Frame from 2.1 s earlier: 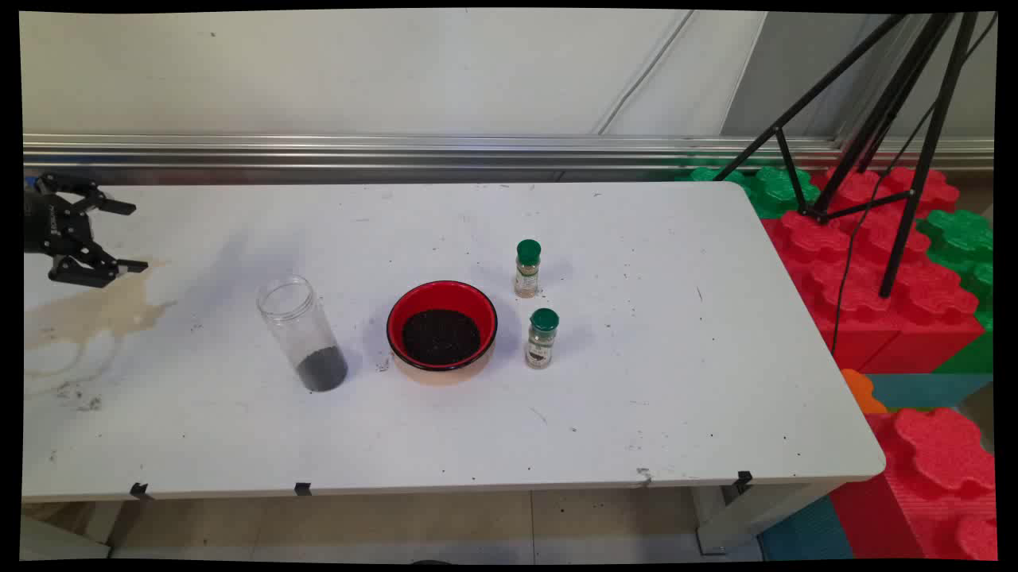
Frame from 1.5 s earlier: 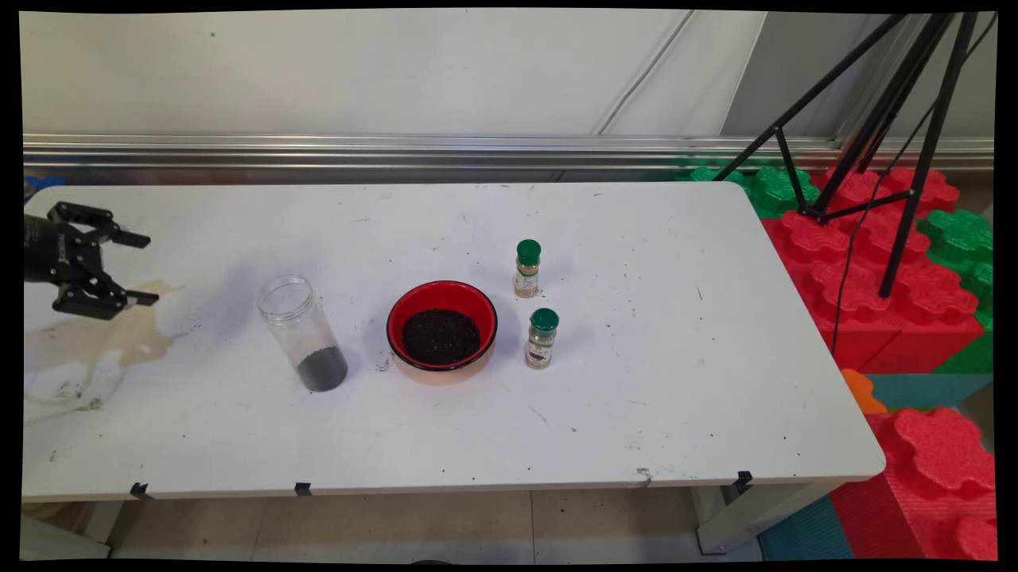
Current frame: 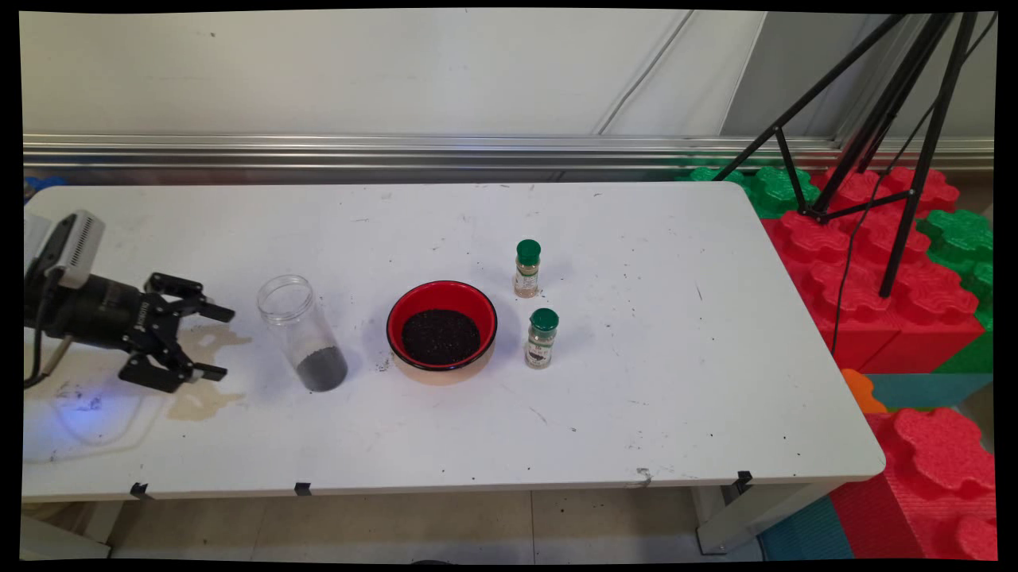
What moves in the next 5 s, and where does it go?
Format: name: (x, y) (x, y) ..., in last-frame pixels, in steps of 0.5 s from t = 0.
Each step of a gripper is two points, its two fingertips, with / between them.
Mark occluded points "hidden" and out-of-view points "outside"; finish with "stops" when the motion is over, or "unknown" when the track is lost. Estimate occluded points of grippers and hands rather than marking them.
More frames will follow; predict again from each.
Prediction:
clear plastic jar: (304, 334) (304, 334) (304, 334) (304, 334) (304, 334) (304, 334) (304, 334) (304, 335) (313, 316) (326, 294) (346, 272)
black two-finger gripper: (234, 315)/(226, 373) (258, 315)/(251, 375) (283, 316)/(275, 377) (298, 315)/(290, 375) (307, 315)/(299, 375) (321, 317)/(312, 373) (332, 323)/(323, 364) (332, 328)/(324, 361) (340, 308)/(335, 338) (351, 285)/(348, 315) (370, 264)/(368, 294)

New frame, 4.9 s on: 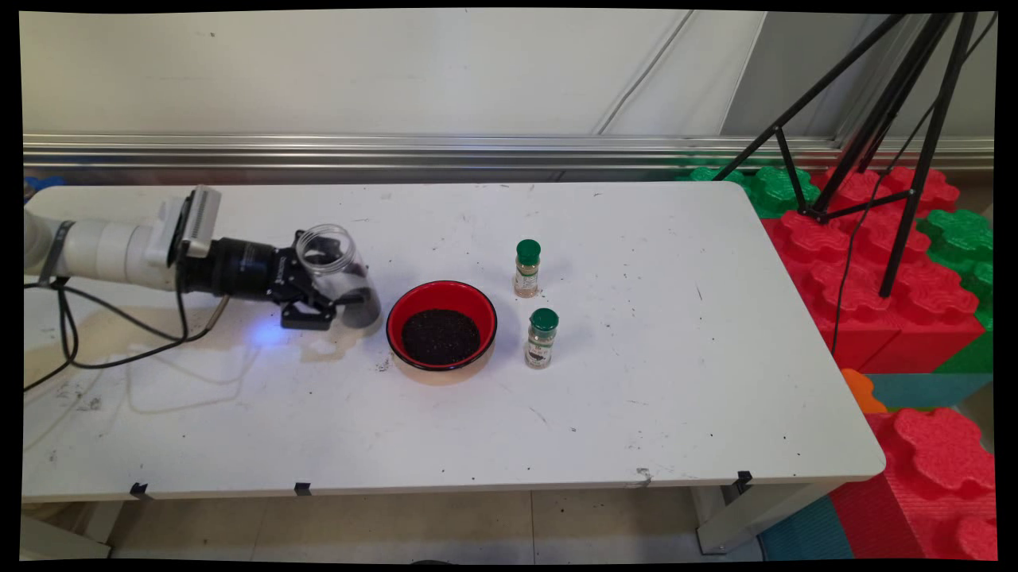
clear plastic jar: (340, 278) (363, 256) (388, 251) (405, 247) (419, 244) (430, 239) (437, 232) (443, 225) stops
black two-finger gripper: (364, 270)/(363, 299) (385, 248)/(382, 282) (410, 239)/(402, 276) (427, 233)/(418, 271) (442, 229)/(432, 266) (454, 223)/(444, 259) (462, 216)/(451, 250) (470, 209)/(458, 241) stops

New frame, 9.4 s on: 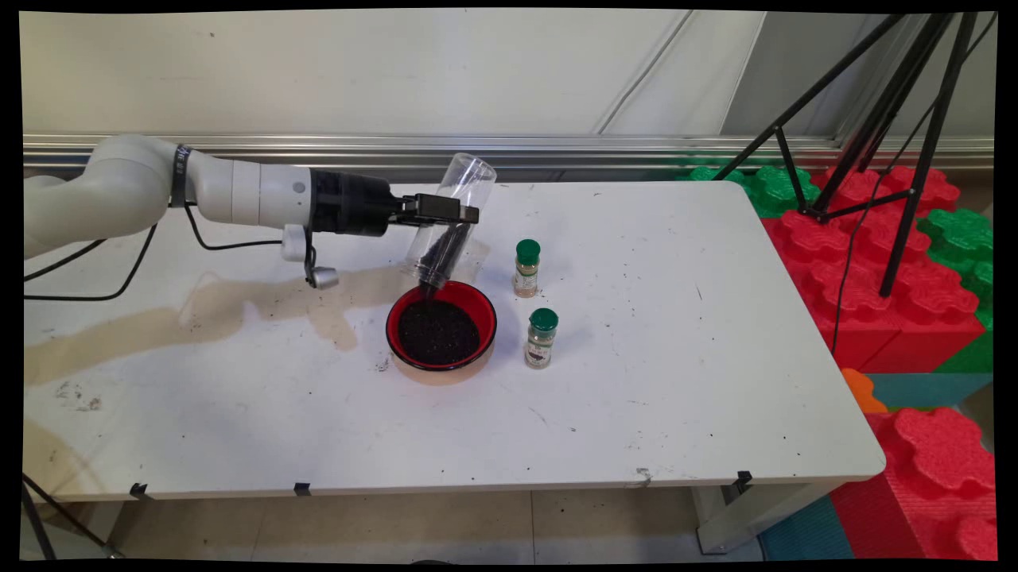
black two-finger gripper: (479, 214)/(471, 224) (482, 215)/(473, 223) (484, 216)/(475, 222) (486, 217)/(476, 221) (481, 219)/(471, 220) (476, 221)/(466, 219) (480, 216)/(471, 213) (486, 204)/(475, 199) (484, 201)/(473, 196) (478, 211)/(467, 204) (476, 209)/(465, 203)

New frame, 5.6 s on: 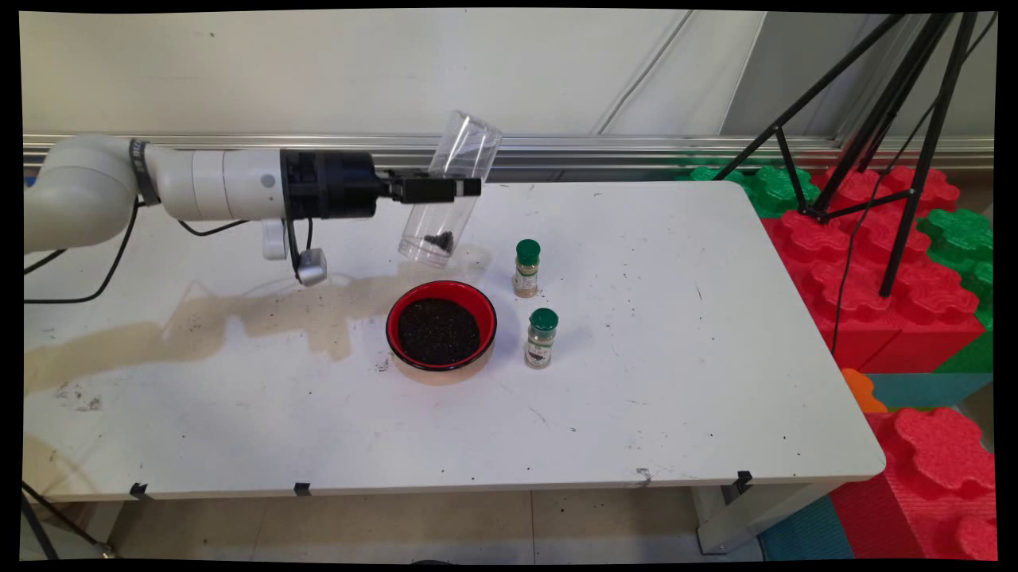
clear plastic jar: (452, 189) (443, 163) (433, 154) (425, 163) (422, 164) (422, 159) (422, 154) (420, 149) (413, 148) (398, 158) (380, 175)
black two-finger gripper: (480, 186)/(471, 186) (476, 153)/(465, 165) (464, 138)/(453, 165) (452, 141)/(445, 179) (445, 140)/(442, 182) (443, 136)/(441, 181) (440, 132)/(441, 179) (438, 133)/(442, 176) (430, 140)/(435, 174) (414, 154)/(420, 183) (394, 173)/(399, 197)

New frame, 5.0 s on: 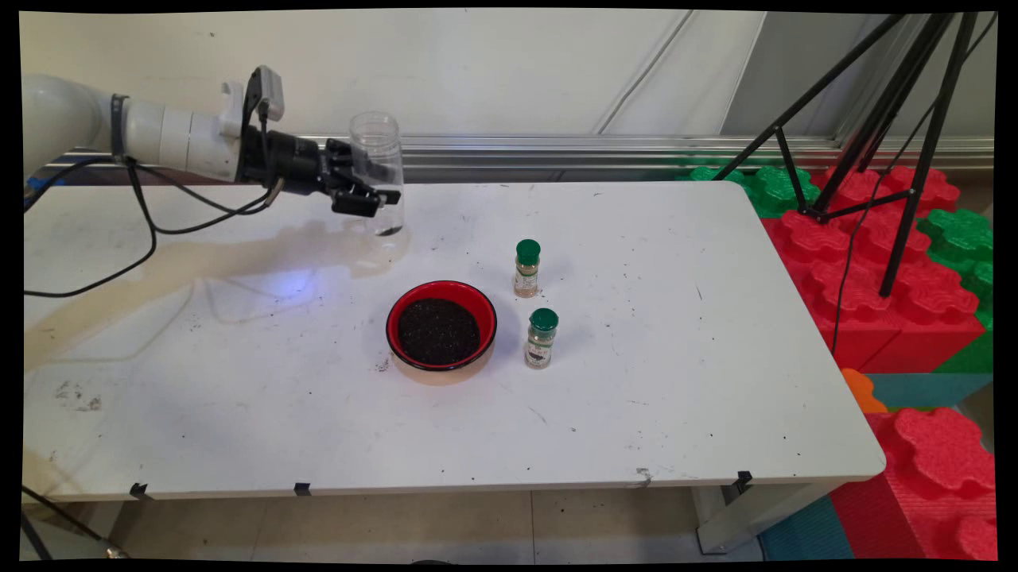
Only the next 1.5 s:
clear plastic jar: (380, 175) (377, 192) (374, 209) (371, 226)
black two-finger gripper: (394, 173)/(399, 197) (391, 191)/(396, 213) (388, 208)/(393, 230) (385, 224)/(390, 245)

